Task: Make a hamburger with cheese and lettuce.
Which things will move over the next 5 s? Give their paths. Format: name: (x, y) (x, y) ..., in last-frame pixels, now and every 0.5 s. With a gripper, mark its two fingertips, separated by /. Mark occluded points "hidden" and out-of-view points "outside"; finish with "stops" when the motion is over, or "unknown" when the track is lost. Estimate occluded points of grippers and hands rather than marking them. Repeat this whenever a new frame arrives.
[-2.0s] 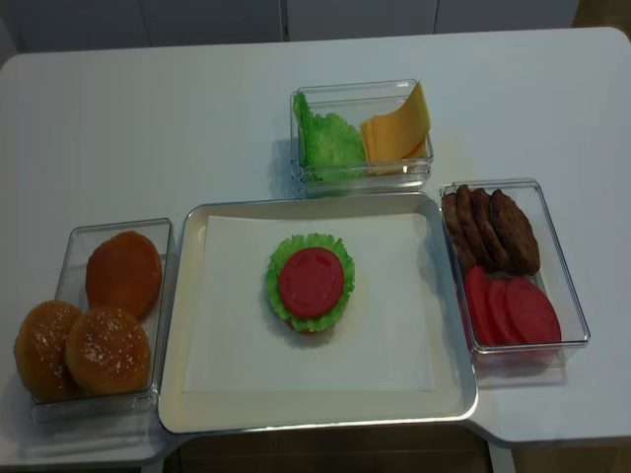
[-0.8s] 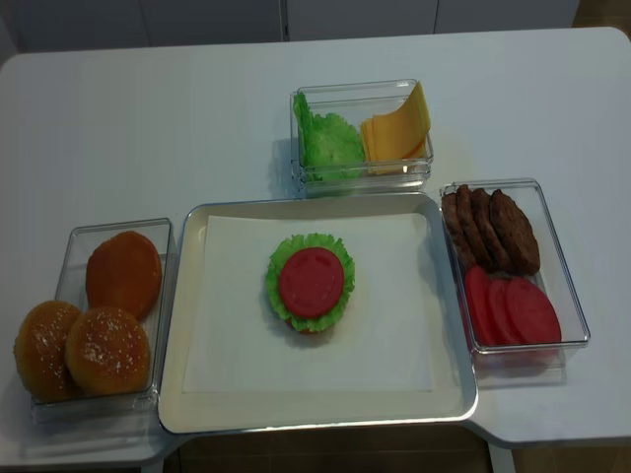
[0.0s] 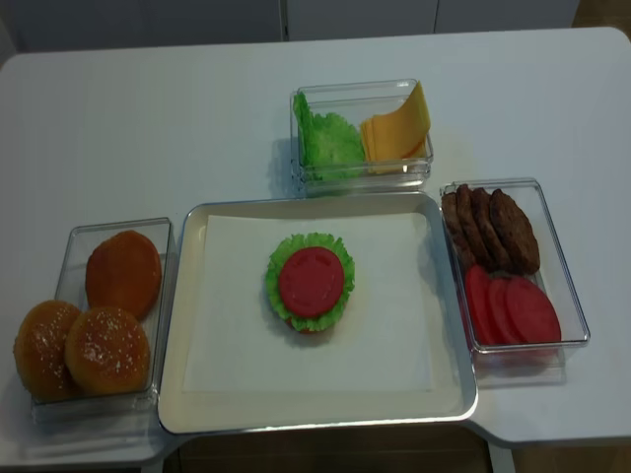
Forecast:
black robot gripper: outside outside (577, 210)/(619, 200) (506, 195)/(545, 185) (436, 196)/(470, 183) (433, 211)/(466, 197) (431, 209)/(466, 195) (430, 222)/(464, 208) (433, 223)/(460, 212) (439, 220)/(458, 212) (442, 218)/(457, 212)

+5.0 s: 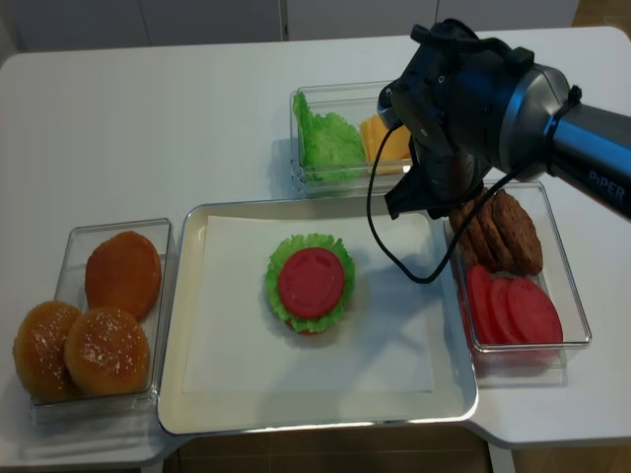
brown meat patty: (464, 232) (464, 230) (463, 230) (463, 230) (463, 230) (463, 230) (462, 221) (463, 203) (462, 187) (428, 196) (365, 218)
black robot gripper: (443, 218)/(456, 212) (445, 207)/(458, 201) (447, 199)/(458, 194) (437, 208)/(467, 196) (440, 213)/(464, 202) (444, 212)/(460, 206) (446, 200)/(461, 194) (451, 180)/(466, 174) (455, 160)/(470, 156) (419, 174)/(434, 168) (350, 212)/(365, 202)

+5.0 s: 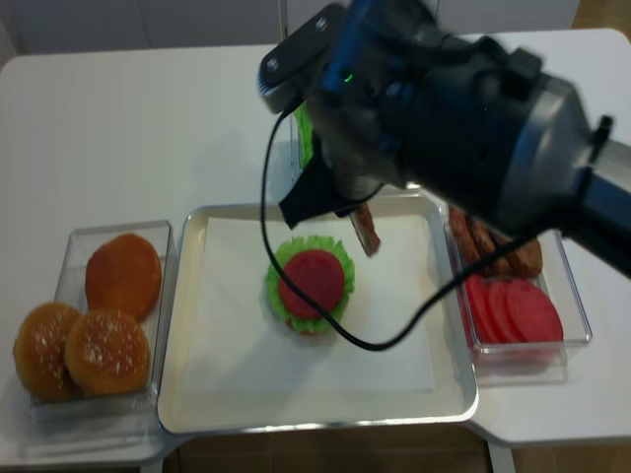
brown meat patty: (360, 220) (331, 243) (321, 243) (318, 251) (317, 251) (317, 252) (317, 252) (317, 254) (316, 259) (315, 266) (314, 273)
black robot gripper: (344, 215)/(360, 205) (314, 244)/(328, 232) (303, 249)/(317, 237) (298, 260)/(312, 248) (298, 260)/(312, 248) (298, 261)/(312, 249) (298, 262)/(312, 250) (294, 272)/(315, 247) (288, 287)/(321, 243) (282, 298)/(325, 243) (278, 307)/(325, 246)

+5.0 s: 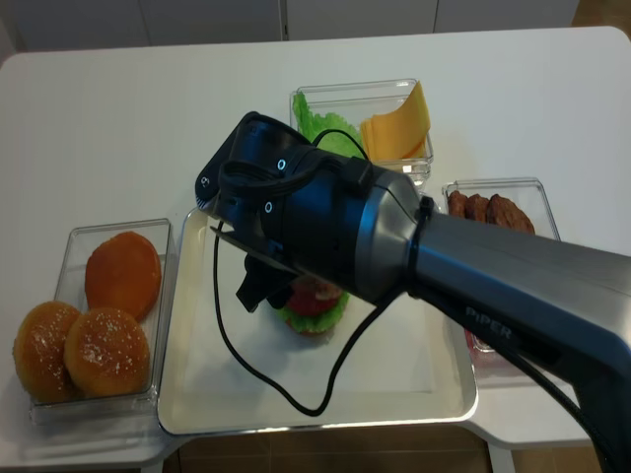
black robot gripper: (278, 306)/(325, 245) (278, 309)/(326, 248) (306, 266)/(350, 230) (383, 191)/(431, 177) (476, 186)/(526, 182) (539, 264)/(589, 266) (599, 396)/(629, 414) outside outside outside outside

